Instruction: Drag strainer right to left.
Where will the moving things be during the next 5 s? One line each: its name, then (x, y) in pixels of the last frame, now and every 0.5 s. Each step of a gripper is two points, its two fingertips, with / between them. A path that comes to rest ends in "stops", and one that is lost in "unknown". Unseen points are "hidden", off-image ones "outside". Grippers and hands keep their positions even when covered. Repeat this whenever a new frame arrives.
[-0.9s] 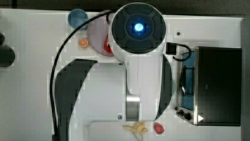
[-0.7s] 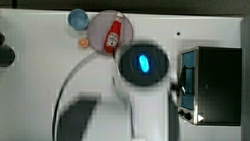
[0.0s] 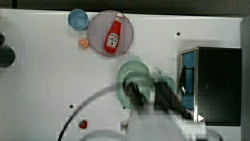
green oval strainer: (134, 84) (134, 84) (134, 84) (134, 84) (124, 83) (115, 82) (106, 83) (95, 82) (80, 78) (69, 79) (58, 78)
gripper: (151, 116)/(134, 90) (135, 98)/(125, 81) (131, 94)/(127, 78) (125, 90)/(124, 74) (116, 94)/(115, 78) (101, 91)/(100, 75) (93, 93)/(93, 78) (82, 87)/(83, 72) (69, 87)/(70, 71) (58, 88)/(59, 72) (46, 85)/(48, 70)

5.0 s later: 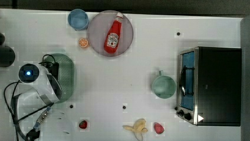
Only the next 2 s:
green oval strainer: (58, 78) (54, 79) (52, 80) (53, 80) hidden
gripper: (47, 85)/(49, 70) (43, 89)/(45, 73) (42, 98)/(42, 81) (42, 91)/(31, 70) (120, 86)/(105, 60)

